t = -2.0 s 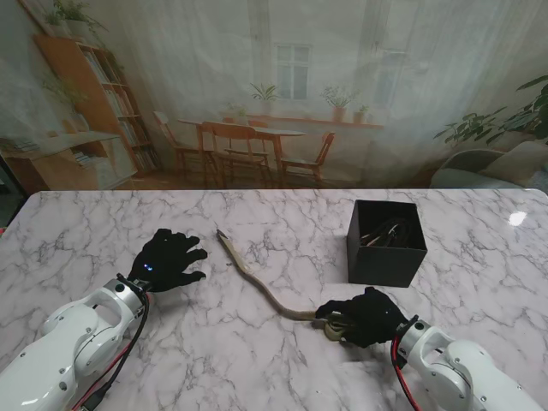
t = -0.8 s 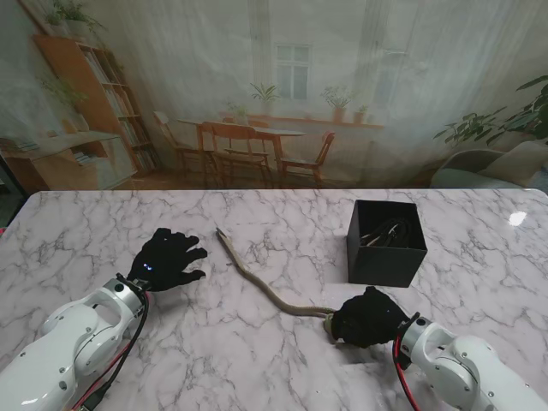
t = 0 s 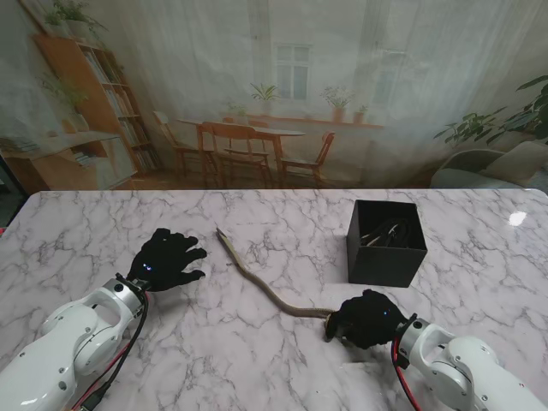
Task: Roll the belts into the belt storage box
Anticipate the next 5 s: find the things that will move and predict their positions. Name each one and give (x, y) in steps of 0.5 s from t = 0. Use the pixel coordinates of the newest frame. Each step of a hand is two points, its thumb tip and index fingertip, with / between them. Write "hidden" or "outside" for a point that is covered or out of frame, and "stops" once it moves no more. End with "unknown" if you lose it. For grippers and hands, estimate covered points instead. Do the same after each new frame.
khaki woven belt: (292, 300) (293, 300) (295, 302) (298, 306) (299, 307) (301, 307) (302, 306) (304, 300) (308, 300) (313, 303) (315, 304)
right hand: (342, 340)/(327, 338) (339, 345)/(328, 331) (345, 348)/(328, 327) (359, 346)/(327, 325) (359, 344)/(330, 329) (351, 343)/(331, 327) (342, 345)/(329, 322) (340, 338)/(325, 314) (344, 340)/(326, 312) (350, 347)/(331, 312) (352, 345)/(339, 311)

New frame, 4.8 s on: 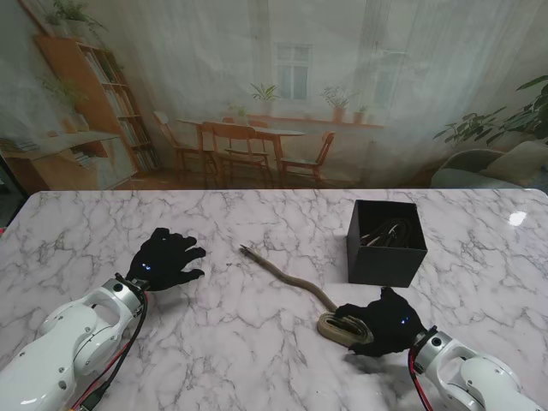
khaki woven belt: (315, 304) (315, 305) (315, 305) (314, 301) (316, 298) (317, 297) (320, 301) (324, 306) (325, 304) (327, 305) (327, 309)
right hand: (350, 348)/(336, 314) (355, 337)/(348, 304) (338, 348)/(341, 303) (337, 341)/(334, 304) (337, 334)/(327, 297) (334, 333)/(320, 317) (336, 340)/(328, 326) (354, 344)/(331, 327) (355, 342)/(333, 323) (352, 344)/(333, 328) (349, 347)/(330, 332)

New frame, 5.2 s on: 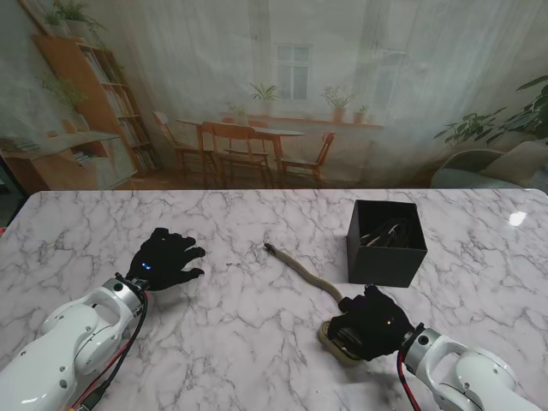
left hand: (203, 273)/(204, 253) (202, 273)/(203, 253) (202, 273)/(203, 253) (208, 277)/(209, 257) (225, 280)/(230, 257) (229, 280)/(237, 256) (227, 279)/(234, 255) (225, 277)/(231, 253) (224, 277)/(230, 251) stops
right hand: (348, 348)/(330, 334) (338, 354)/(343, 316) (334, 354)/(343, 315) (343, 345)/(345, 309) (342, 340)/(349, 306) (339, 338)/(349, 301) (343, 333)/(350, 293) (346, 323)/(351, 289) (328, 318)/(347, 292) (328, 326)/(342, 297) (328, 334)/(336, 303)

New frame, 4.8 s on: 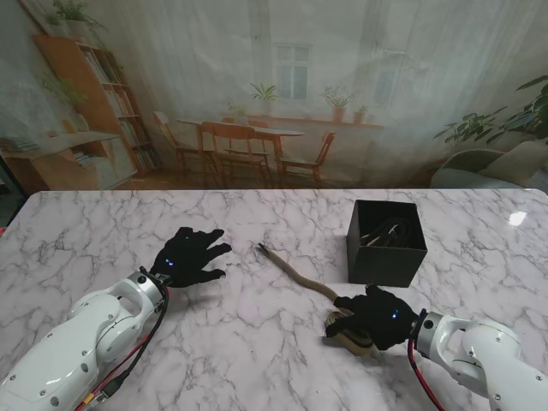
right hand: (326, 333)/(336, 303) (330, 334)/(336, 302) (333, 335)/(336, 301) (336, 339)/(334, 303) (347, 331)/(348, 296) (346, 328)/(351, 295) (343, 323)/(351, 299) (340, 329)/(349, 305) (347, 348)/(353, 306) (346, 357)/(353, 311) (357, 344)/(348, 311)

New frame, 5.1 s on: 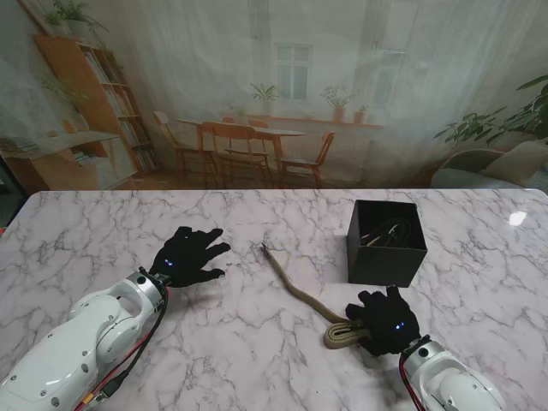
khaki woven belt: (322, 311) (323, 308) (318, 305) (318, 305) (319, 306) (319, 307) (319, 307) (319, 307) (319, 306) (325, 305) (336, 307)
right hand: (360, 342)/(348, 311) (356, 345)/(353, 305) (347, 343)/(350, 309) (347, 340)/(353, 306) (357, 330)/(355, 297) (342, 312)/(353, 286) (326, 315)/(344, 287) (324, 325)/(337, 293) (324, 329)/(332, 296) (331, 325)/(330, 294) (334, 324)/(330, 294)

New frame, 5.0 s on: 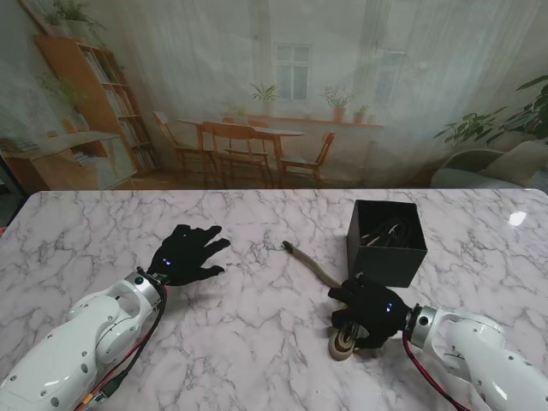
khaki woven belt: (336, 307) (343, 312) (345, 315) (345, 319) (345, 320) (345, 320) (342, 320) (340, 321) (332, 325) (322, 329) (319, 331)
right hand: (334, 324)/(330, 294) (329, 324)/(324, 298) (334, 332)/(328, 312) (354, 363)/(330, 321) (368, 350)/(361, 311) (369, 333)/(374, 304) (365, 331)/(358, 301) (359, 348)/(348, 299) (358, 340)/(347, 297) (359, 324)/(349, 294) (351, 320)/(346, 288)

